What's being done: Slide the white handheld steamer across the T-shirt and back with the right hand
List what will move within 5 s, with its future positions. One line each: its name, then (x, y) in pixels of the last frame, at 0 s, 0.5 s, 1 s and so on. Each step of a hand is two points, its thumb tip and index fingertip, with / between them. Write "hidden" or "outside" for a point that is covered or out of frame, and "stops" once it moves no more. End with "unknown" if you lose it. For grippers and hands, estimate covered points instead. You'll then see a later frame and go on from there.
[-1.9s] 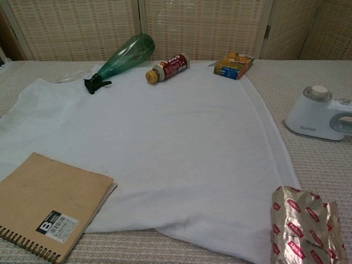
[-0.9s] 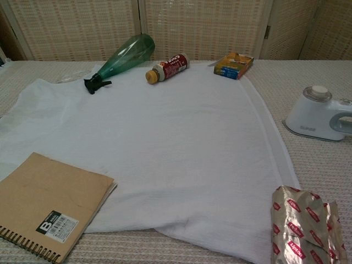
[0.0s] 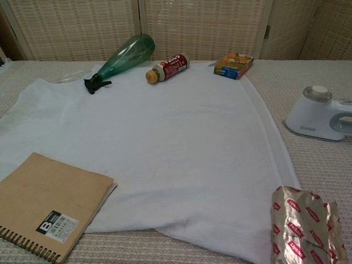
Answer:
white handheld steamer: (330, 117) (330, 117) (330, 117) (329, 118) (306, 95) (265, 81) (231, 97) (217, 111) (245, 105) (248, 90) (217, 103)
left robot hand: outside outside outside outside (23, 96)/(49, 72) (80, 114)/(100, 99) (106, 141)/(124, 122) (113, 159)/(131, 134) (112, 160)/(130, 136) stops
right robot hand: outside (350, 123)/(350, 100) (344, 120)/(347, 99) (338, 122)/(344, 100) (318, 98)/(324, 73) (276, 83)/(277, 59) (238, 98)/(238, 76) (222, 111)/(222, 91) (251, 105)/(250, 86) (254, 89)/(254, 69) (224, 103)/(221, 83)

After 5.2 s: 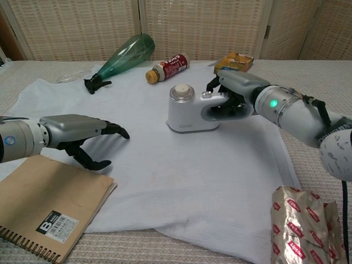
white handheld steamer: (203, 109) (234, 97) (237, 94) (227, 113) (265, 130) (245, 107) (218, 119) (259, 107) (303, 94) (328, 116) (328, 116)
left robot hand: (110, 162)/(129, 138) (110, 163)/(129, 138) (110, 163)/(129, 138) (110, 164)/(129, 140) (109, 166)/(129, 141) (111, 163)/(130, 139) (109, 166)/(128, 142) (109, 163)/(128, 138) (101, 146)/(117, 117) (63, 117)/(74, 82) outside
right robot hand: (211, 109)/(208, 90) (240, 99)/(240, 79) (245, 95)/(244, 75) (236, 114)/(231, 93) (274, 132)/(267, 109) (253, 110)/(249, 88) (225, 120)/(223, 100) (269, 109)/(265, 88) (315, 95)/(313, 71) (337, 126)/(331, 82) outside

